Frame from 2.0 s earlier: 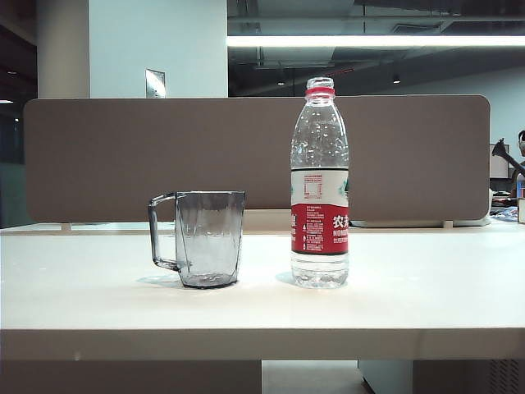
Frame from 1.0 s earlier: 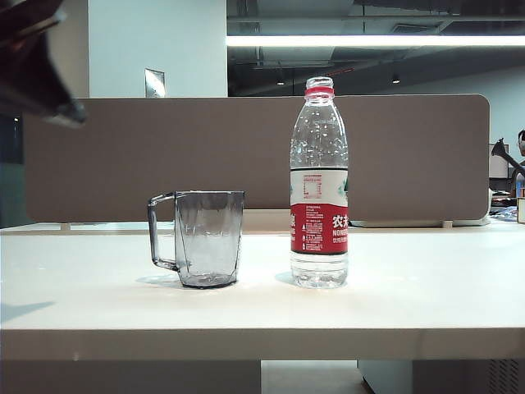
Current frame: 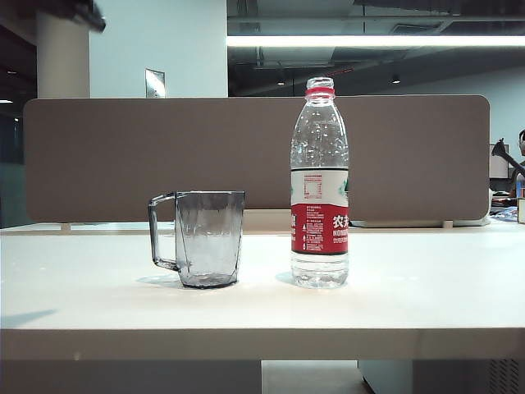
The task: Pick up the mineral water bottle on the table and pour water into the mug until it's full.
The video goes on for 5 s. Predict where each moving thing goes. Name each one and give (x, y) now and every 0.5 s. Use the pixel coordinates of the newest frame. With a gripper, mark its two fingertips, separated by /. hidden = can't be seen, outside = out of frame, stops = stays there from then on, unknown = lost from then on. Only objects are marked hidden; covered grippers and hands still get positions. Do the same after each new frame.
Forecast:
robot's left gripper: (102, 25)/(102, 25) (101, 40)/(101, 40) stops
robot's right gripper: outside outside outside outside outside outside outside (473, 162)/(475, 162) (404, 174)/(418, 176) (337, 203)/(392, 208) (291, 199)/(346, 205)

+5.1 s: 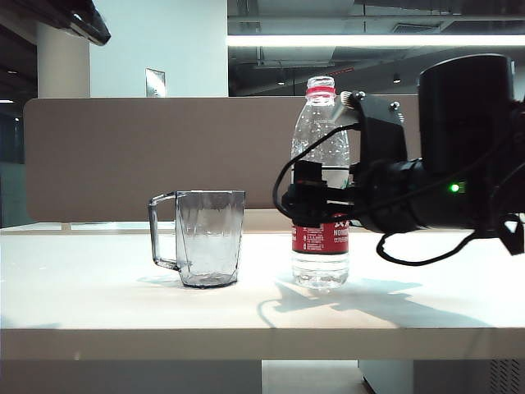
clear water bottle with red and white label: (320, 185) (320, 185) (317, 184) (307, 177) (308, 170) (312, 171) (315, 168) (317, 154) (325, 153) (331, 154) (333, 159)
robot's right gripper: (284, 201)/(338, 207) (285, 199)/(321, 203) (293, 203)/(320, 203) (291, 210)/(312, 198) (301, 189)/(313, 167) (313, 191)/(318, 166) (322, 190)/(324, 163) (324, 171)/(324, 144) (331, 165)/(330, 138) (342, 177)/(339, 149) (339, 172)/(336, 144)

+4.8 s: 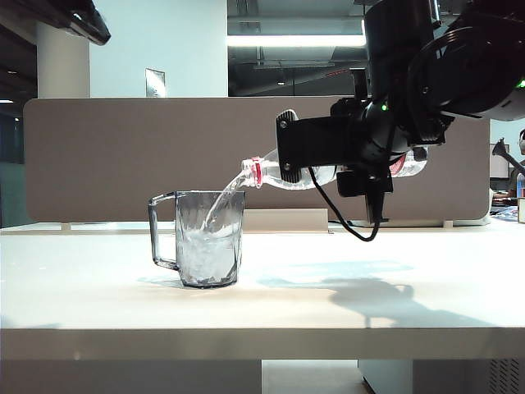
clear water bottle with red and white label: (336, 162) (329, 154) (326, 151) (323, 144) (321, 143) (318, 139) (326, 140) (315, 169) (310, 184) stops
robot's right gripper: (343, 177)/(340, 149) (336, 170)/(333, 142) (334, 167)/(330, 139) (331, 159)/(328, 131) (329, 158)/(326, 129) (324, 158)/(325, 129) (307, 152)/(334, 149) (287, 194)/(314, 196) (268, 208)/(325, 211) (305, 208)/(366, 207) (389, 172)/(425, 173)

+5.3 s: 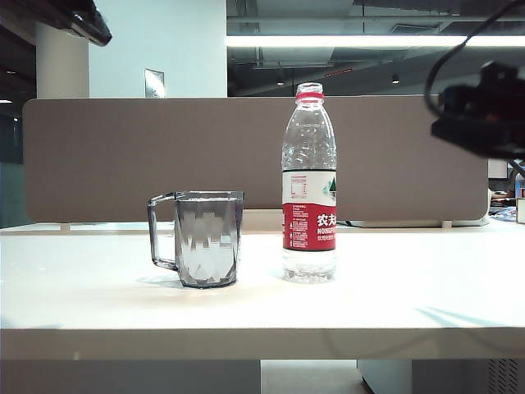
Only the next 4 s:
robot's left gripper: (104, 38)/(104, 38) (104, 39)/(104, 39) (104, 39)/(104, 39) (104, 39)/(104, 39) (104, 39)/(104, 39) (66, 16)/(66, 16) outside outside outside
robot's right gripper: (433, 127)/(446, 129) outside outside outside stops

